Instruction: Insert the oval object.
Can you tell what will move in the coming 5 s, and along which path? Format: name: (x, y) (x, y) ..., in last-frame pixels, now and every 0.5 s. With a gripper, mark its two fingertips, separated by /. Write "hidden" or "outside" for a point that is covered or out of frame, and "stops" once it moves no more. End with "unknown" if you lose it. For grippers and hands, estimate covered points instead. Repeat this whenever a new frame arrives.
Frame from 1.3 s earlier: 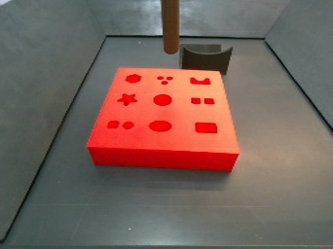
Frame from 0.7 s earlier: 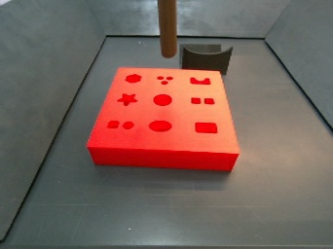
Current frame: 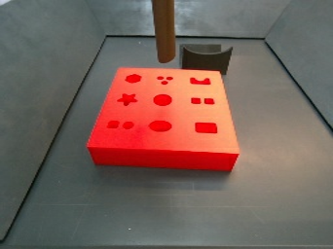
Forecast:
brown oval peg: (163, 12) (159, 16) (165, 22) (154, 31) (149, 37) (150, 39) (151, 41) (155, 50) (161, 64) (164, 75) (161, 82)
white robot gripper: outside outside outside (151, 8)/(147, 3) (150, 9)/(149, 3) (147, 10)/(151, 4) (145, 11)/(153, 5) (149, 24)/(158, 17) (157, 44)/(164, 37) (160, 60)/(166, 52) (156, 68)/(163, 59)

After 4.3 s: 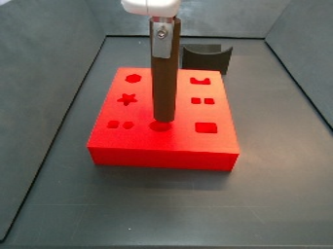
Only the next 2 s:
brown oval peg: (165, 72) (162, 79) (159, 87) (157, 97) (156, 111)
white robot gripper: (161, 57)/(168, 49) (158, 64)/(165, 56) (154, 72)/(162, 64) (152, 83)/(159, 75) (151, 99)/(159, 90)

